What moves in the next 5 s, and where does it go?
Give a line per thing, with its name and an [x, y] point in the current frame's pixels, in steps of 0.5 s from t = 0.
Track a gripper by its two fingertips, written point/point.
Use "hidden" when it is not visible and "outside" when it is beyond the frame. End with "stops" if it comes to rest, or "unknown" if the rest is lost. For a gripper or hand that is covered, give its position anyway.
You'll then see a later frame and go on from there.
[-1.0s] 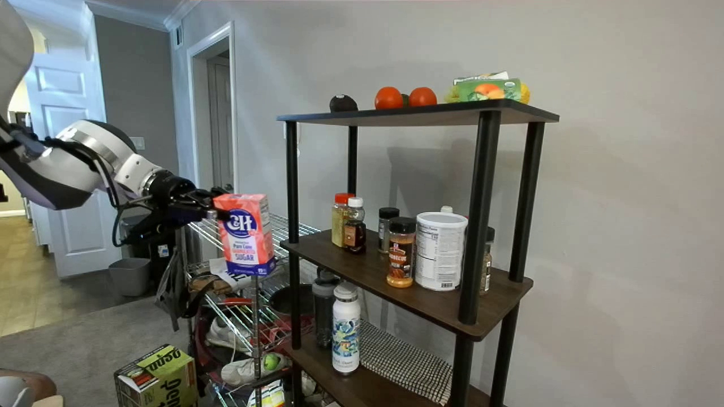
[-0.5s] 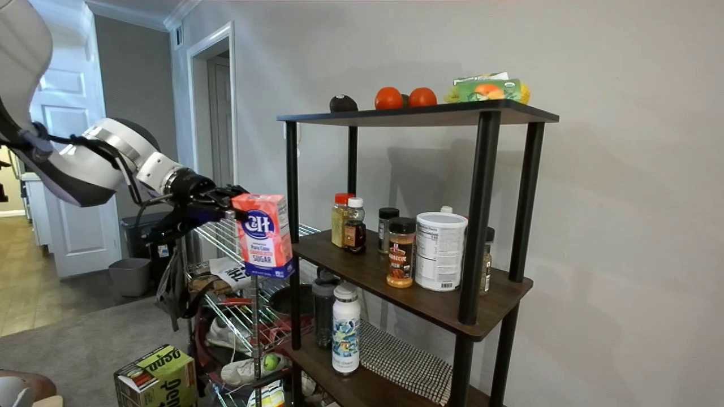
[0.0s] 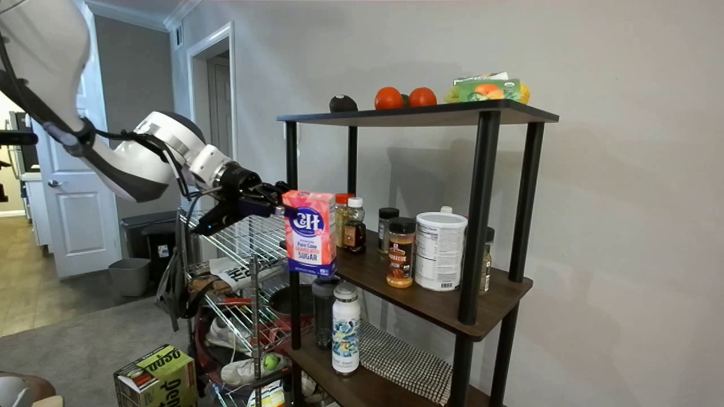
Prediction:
pink C&H sugar box: [310, 233] [334, 241] [350, 245] [367, 245] [386, 249] [400, 251] [411, 250] [421, 254] [425, 255] stops
gripper: [298, 213]/[307, 207] [326, 221]/[333, 215] [339, 224]/[345, 218] [357, 224]/[362, 218] [378, 227]/[382, 221] [392, 228]/[395, 222] [403, 226]/[404, 220] [413, 233]/[414, 226] [417, 234]/[418, 227] [421, 234]/[420, 228] [416, 241]/[417, 229]

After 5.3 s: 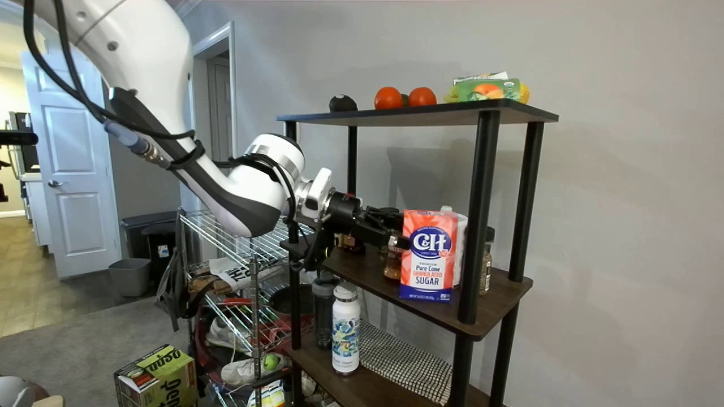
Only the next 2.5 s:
gripper: [411, 244]/[412, 229] [396, 251]/[396, 237] [374, 255]/[377, 241] [346, 255]/[351, 241] [311, 272]/[318, 254] [294, 278]/[303, 257]

